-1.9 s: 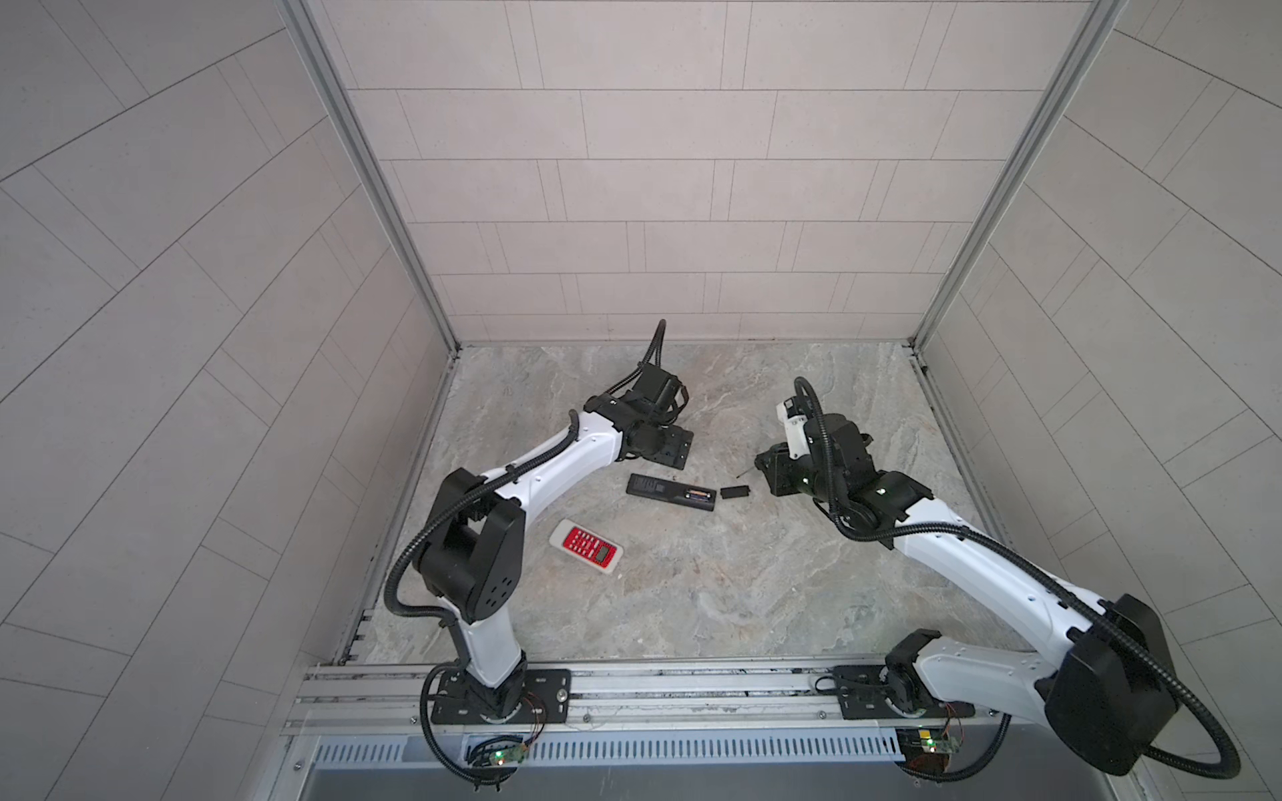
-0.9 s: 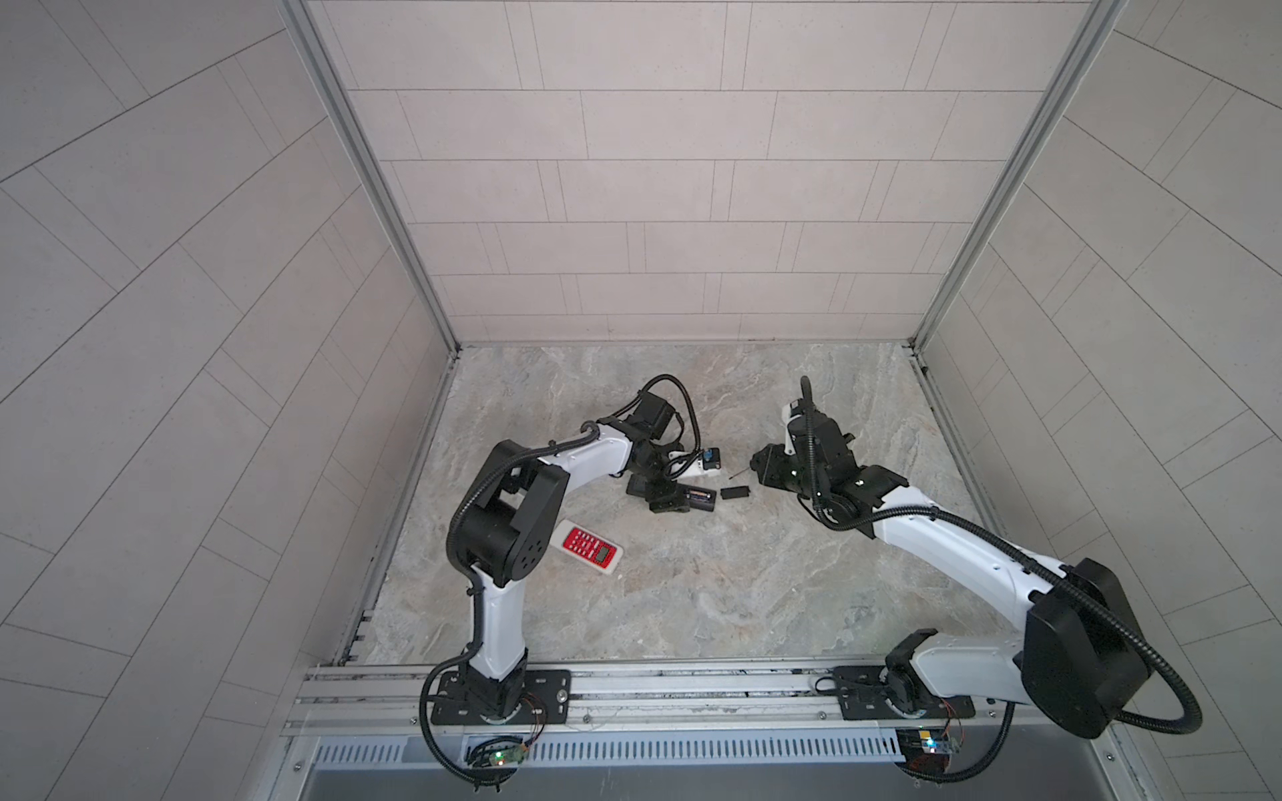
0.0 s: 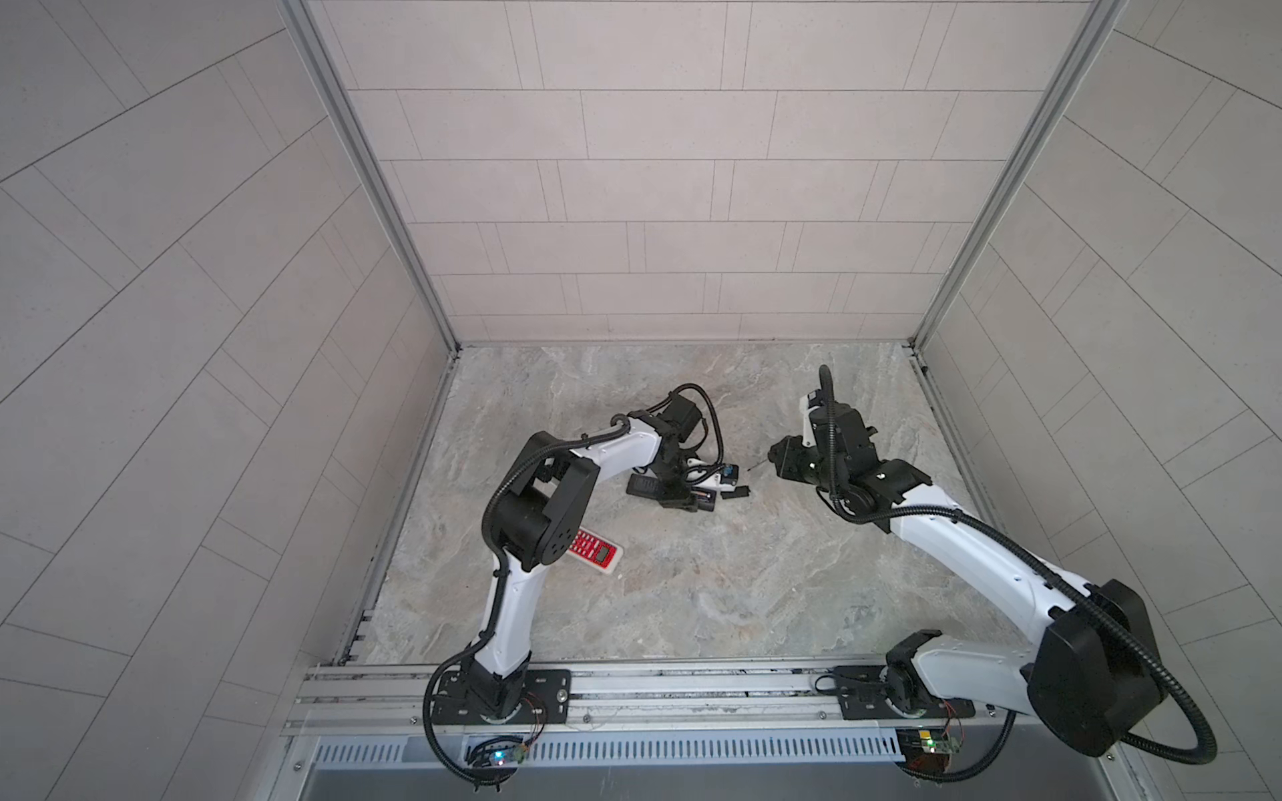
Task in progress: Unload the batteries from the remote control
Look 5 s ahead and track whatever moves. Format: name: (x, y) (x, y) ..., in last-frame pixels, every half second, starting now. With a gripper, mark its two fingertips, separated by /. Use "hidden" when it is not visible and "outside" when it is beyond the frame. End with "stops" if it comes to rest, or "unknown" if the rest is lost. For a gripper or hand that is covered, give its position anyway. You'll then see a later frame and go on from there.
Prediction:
black remote control: (671, 493) (673, 495) (691, 511) stops
thin screwdriver: (773, 459) (789, 453) (803, 453) (810, 470) (790, 489) (771, 497) (767, 499) stops
small battery: (697, 499) (699, 501) (719, 512) stops
left gripper: (669, 507)/(677, 485) (675, 507)/(681, 487) (698, 522)/(701, 502) (705, 528)/(702, 505) (697, 527)/(693, 505) stops
right gripper: (771, 463)/(769, 453) (785, 459)/(783, 449) (800, 459)/(798, 449) (805, 476)/(803, 466) (784, 495)/(782, 485) (765, 503)/(763, 493) stops

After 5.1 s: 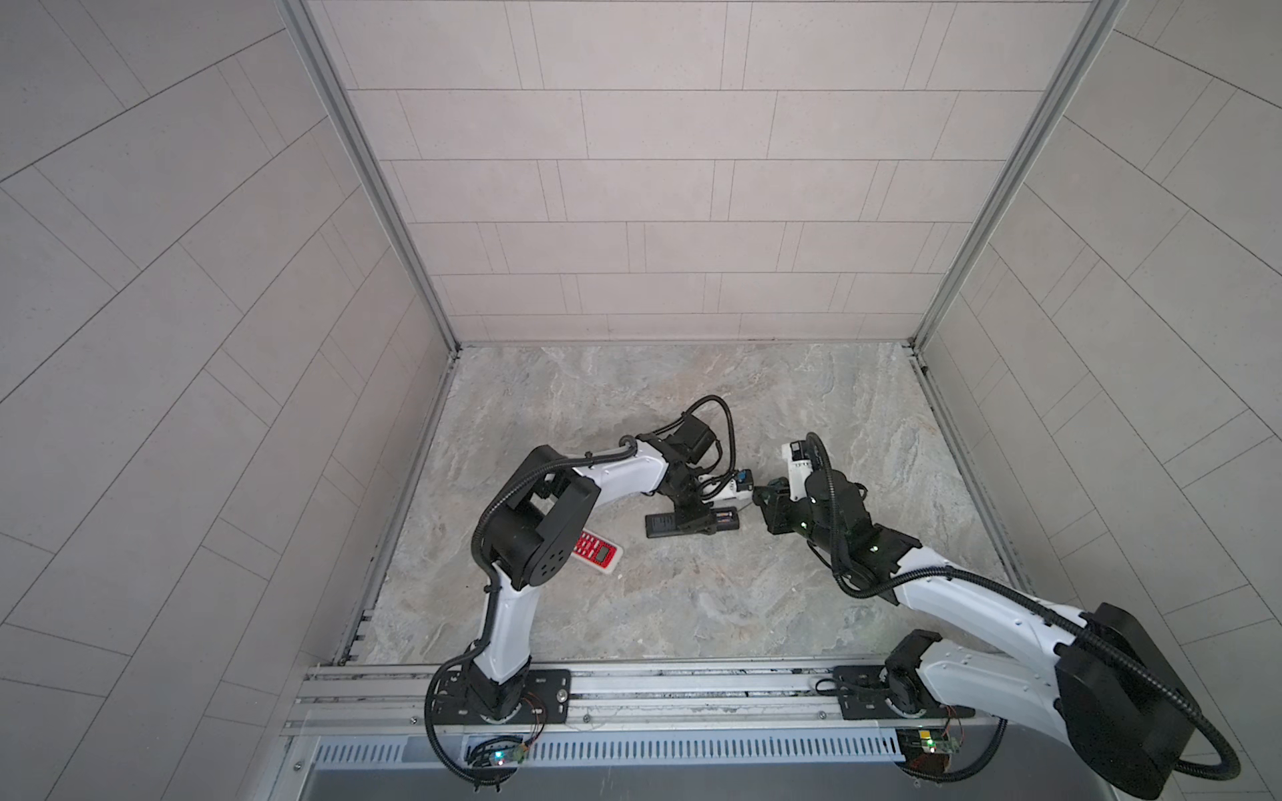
thin screwdriver: (761, 501) (774, 475) (785, 460) (795, 469) (798, 474) (795, 475) (794, 479) (792, 486) (769, 499) (751, 505) (742, 507)
left gripper: (691, 531)/(689, 509) (682, 499)/(694, 493) (672, 482)/(695, 484) (675, 521)/(695, 509) (678, 542)/(696, 527) (680, 542)/(699, 531) (682, 530)/(696, 513) (677, 523)/(692, 505) (673, 529)/(692, 508) (676, 529)/(694, 508) (684, 523)/(697, 503)
right gripper: (757, 507)/(755, 495) (770, 481)/(767, 471) (781, 466)/(779, 456) (791, 475)/(787, 465) (794, 480)/(790, 470) (791, 481)/(787, 471) (790, 485)/(786, 475) (788, 492)/(784, 482) (766, 503)/(762, 493) (749, 510)/(745, 500) (740, 512)/(736, 502)

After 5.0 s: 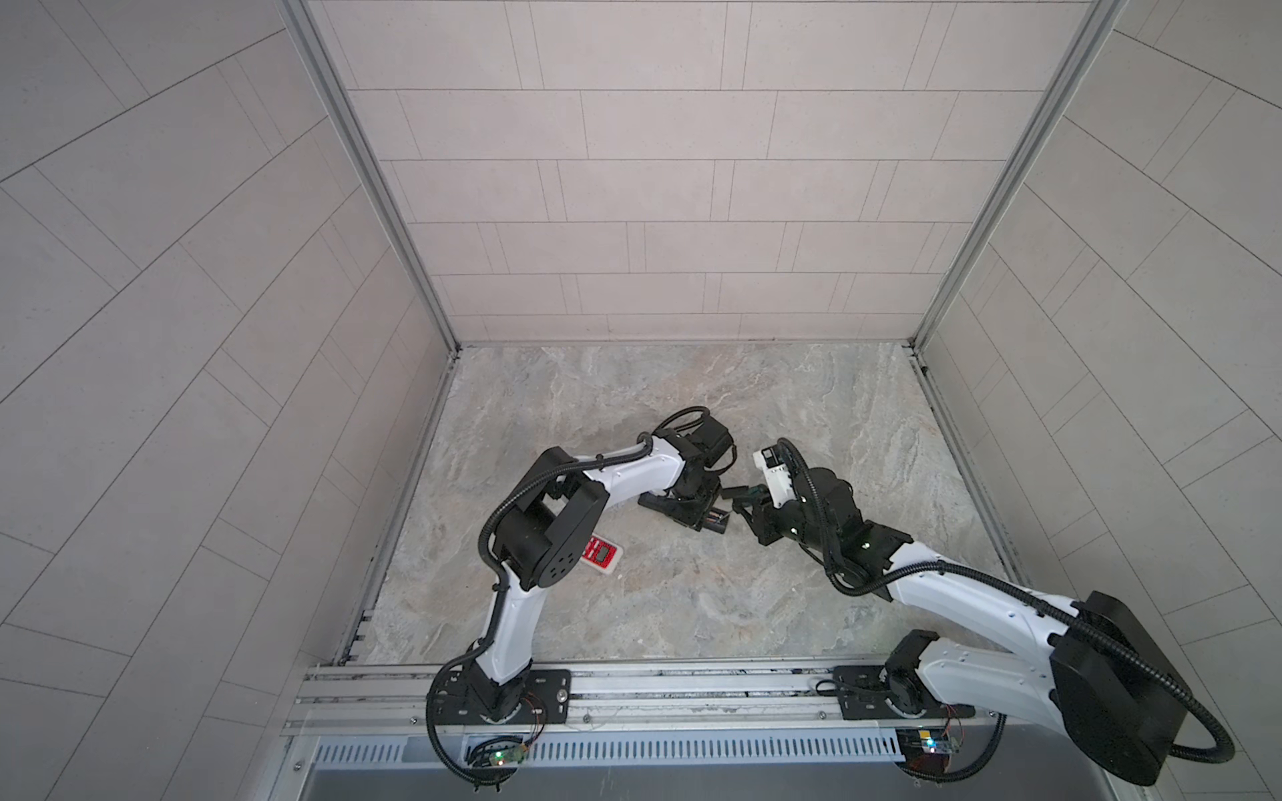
thin screwdriver: (741, 507) (740, 503) (737, 506) (735, 508) (737, 501) (737, 497) (739, 493) (739, 497) (744, 499) (748, 498) (759, 487)
right gripper: (739, 513)/(735, 503) (738, 509)/(734, 499) (735, 512)/(730, 502) (733, 514)/(728, 504) (735, 507)/(729, 497) (735, 503)/(729, 493) (739, 497)/(733, 487) (741, 499)/(735, 491) (745, 501)/(739, 493) (747, 503)/(742, 493) (757, 493)/(753, 483)

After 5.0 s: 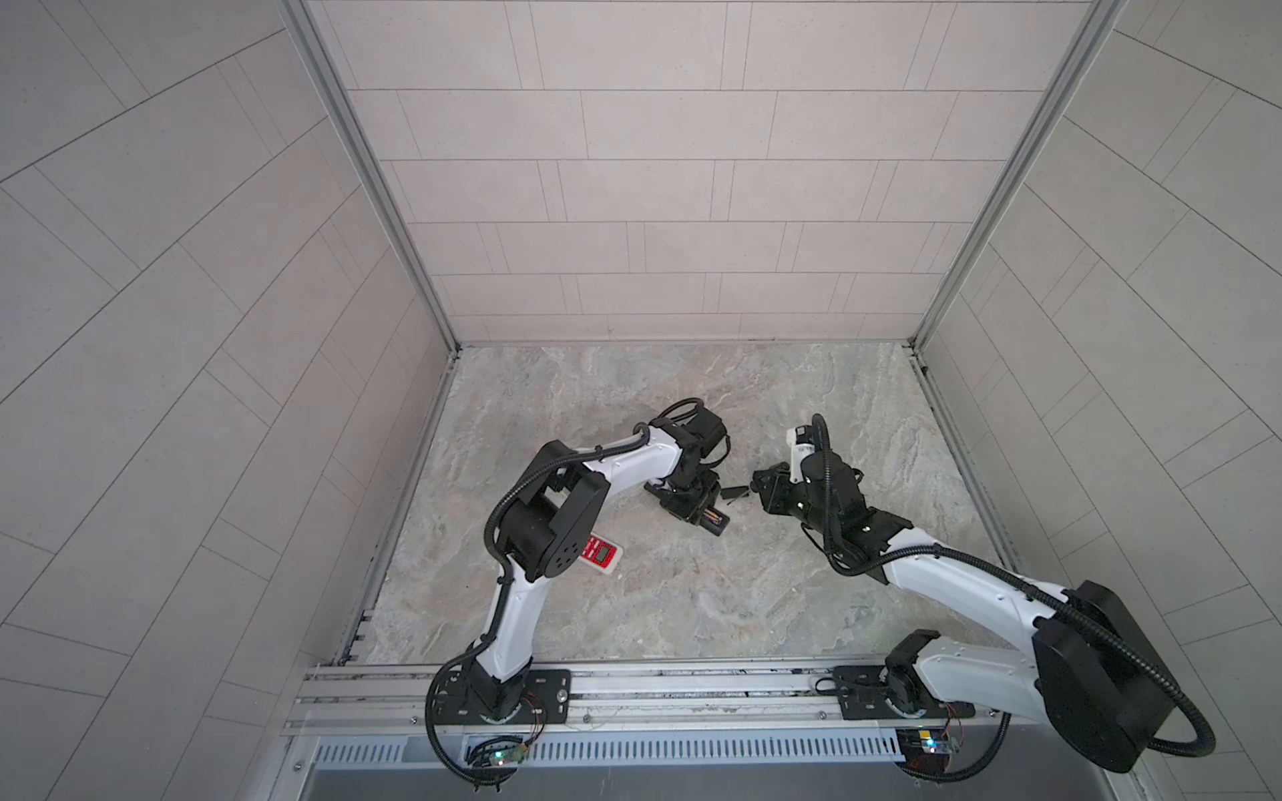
thin screwdriver: (759, 487) (751, 491) (723, 481) (717, 489) (712, 495) stops
left gripper: (683, 519)/(697, 499) (669, 517)/(697, 489) (653, 499)/(671, 481) stops
right gripper: (757, 493)/(753, 483) (749, 497)/(745, 487) (719, 487)/(713, 477) (716, 497)/(709, 487) (712, 503)/(704, 495) stops

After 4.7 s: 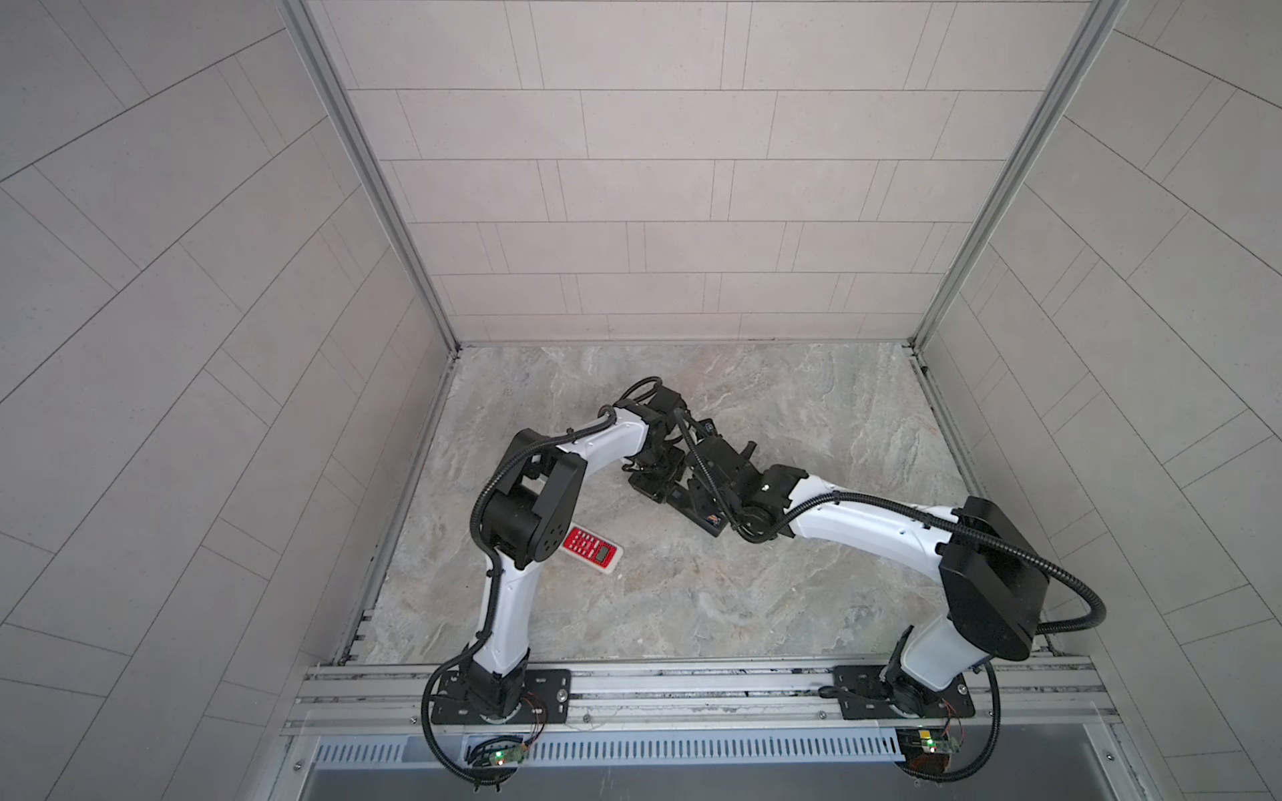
thin screwdriver: (703, 497) (705, 497) (706, 497) (707, 495) (712, 491) (734, 495) (747, 502) (738, 505) (749, 493) stops
small battery: (711, 517) hidden hidden hidden hidden hidden (715, 642) (709, 651) stops
left gripper: (651, 499)/(669, 481) (651, 498)/(669, 480) (651, 497)/(669, 479) (651, 497)/(669, 479) (650, 496)/(669, 477) (646, 491)/(670, 468) (635, 483)/(669, 455) (604, 475)/(660, 443) (600, 479)/(660, 449) (623, 482)/(674, 446) (645, 492)/(688, 452)
right gripper: (703, 505)/(695, 497) (705, 505)/(697, 497) (707, 505)/(699, 497) (709, 503)/(701, 495) (713, 500)/(706, 492) (736, 505)/(728, 497) (749, 510)/(741, 503) (741, 511)/(733, 504) (750, 501)/(742, 493) stops

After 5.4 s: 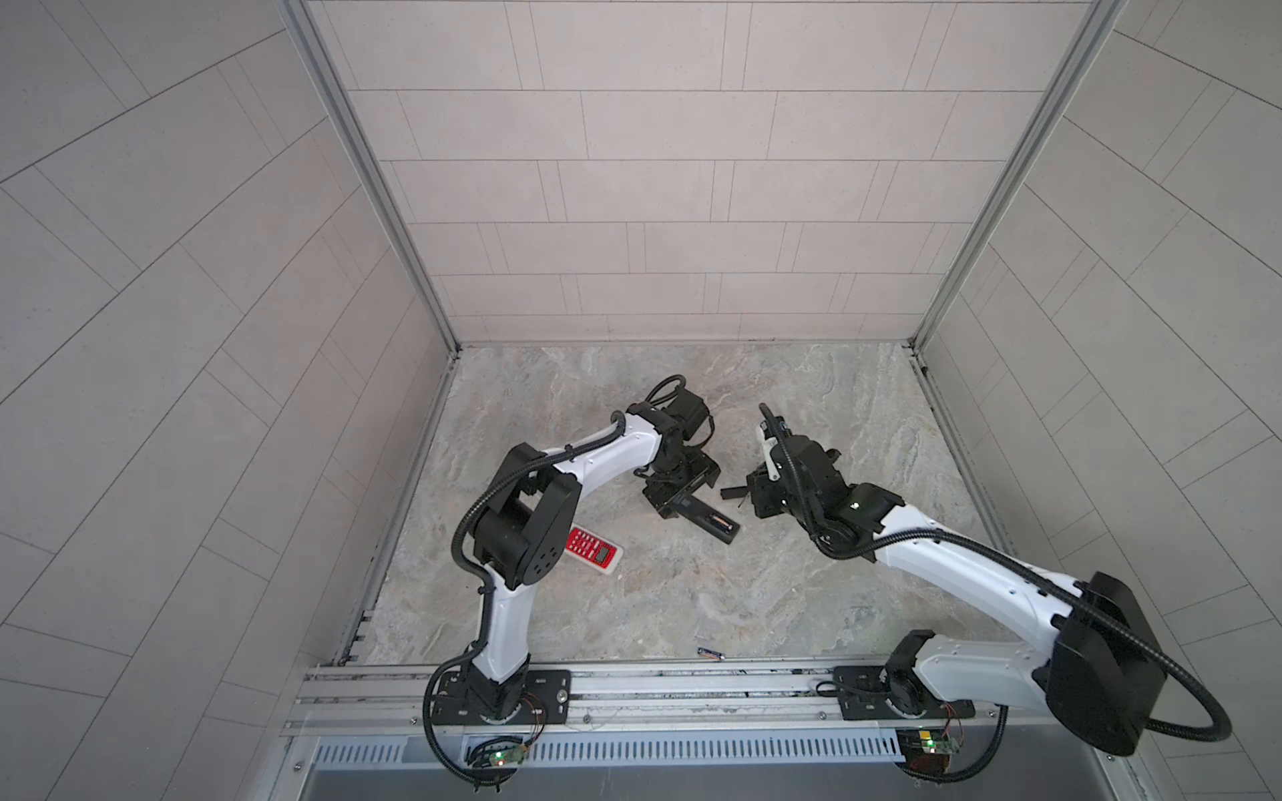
thin screwdriver: (759, 495) (755, 505) (749, 509) (747, 511) (745, 512) (742, 514) (742, 503) (744, 493) stops
left gripper: (667, 515)/(709, 481) (681, 523)/(713, 493) (690, 523)/(712, 500) (693, 523)/(711, 503) (693, 523)/(711, 503) (693, 523)/(711, 503) (693, 520)/(712, 502) (693, 519)/(713, 501) (689, 516)/(714, 496) (679, 509)/(715, 485) (671, 491)/(721, 459)

